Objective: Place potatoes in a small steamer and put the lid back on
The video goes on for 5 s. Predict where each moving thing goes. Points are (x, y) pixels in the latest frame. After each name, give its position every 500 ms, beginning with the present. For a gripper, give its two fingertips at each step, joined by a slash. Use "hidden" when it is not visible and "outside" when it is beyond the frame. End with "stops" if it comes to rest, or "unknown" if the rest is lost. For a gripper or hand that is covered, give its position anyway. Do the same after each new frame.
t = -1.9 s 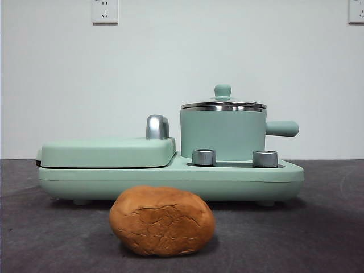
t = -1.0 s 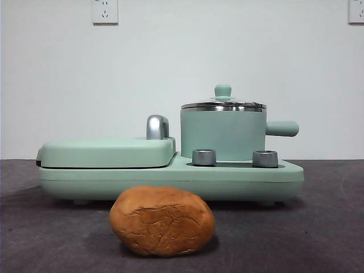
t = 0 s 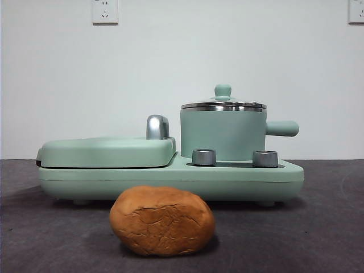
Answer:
glass lid with green knob: (224, 100) (224, 100) (224, 100) (224, 100) (224, 100) (224, 99) (224, 99) (221, 85) (207, 28) hidden hidden
left gripper: outside (138, 7)/(156, 0) (192, 36)/(209, 29) (218, 61)/(236, 56) (217, 82)/(237, 79) (220, 95)/(236, 93) (229, 95)/(235, 92) (227, 80)/(232, 77) outside outside outside

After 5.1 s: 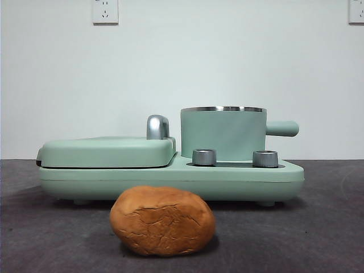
brown potato: (162, 221) (162, 221) (162, 221) (162, 221) (174, 201) hidden (227, 0) (221, 56) (219, 109) hidden hidden
right gripper: outside (194, 81)/(209, 84) (179, 150)/(195, 146) (174, 214)/(187, 204) (189, 201)/(200, 195) outside outside (218, 59)/(238, 56) (219, 106)/(236, 103) (217, 120)/(235, 118) (229, 69)/(254, 71)

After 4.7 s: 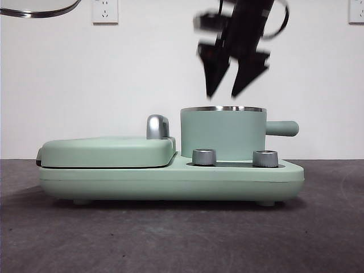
glass lid with green knob: (27, 0) (30, 0) (38, 1) (70, 8) (135, 24) (194, 45) (215, 72) (219, 85) (221, 95) (222, 97) (222, 99)
left gripper: outside outside outside outside (143, 7)/(149, 10) (201, 32)/(207, 32) (222, 63)/(227, 60) (225, 78)/(230, 75) (227, 90)/(232, 88) (228, 93)/(233, 90) (229, 95)/(234, 92)
right gripper: (209, 98)/(233, 97) (246, 44)/(273, 48) (282, 0)/(311, 12) (317, 0)/(342, 24) outside outside outside outside outside outside outside

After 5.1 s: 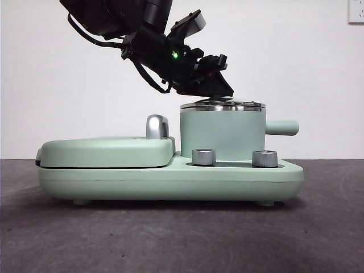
left gripper: (229, 96)/(234, 92) (215, 94)/(237, 89) (146, 40)/(169, 26) (37, 53)/(68, 29) outside outside outside outside outside outside outside

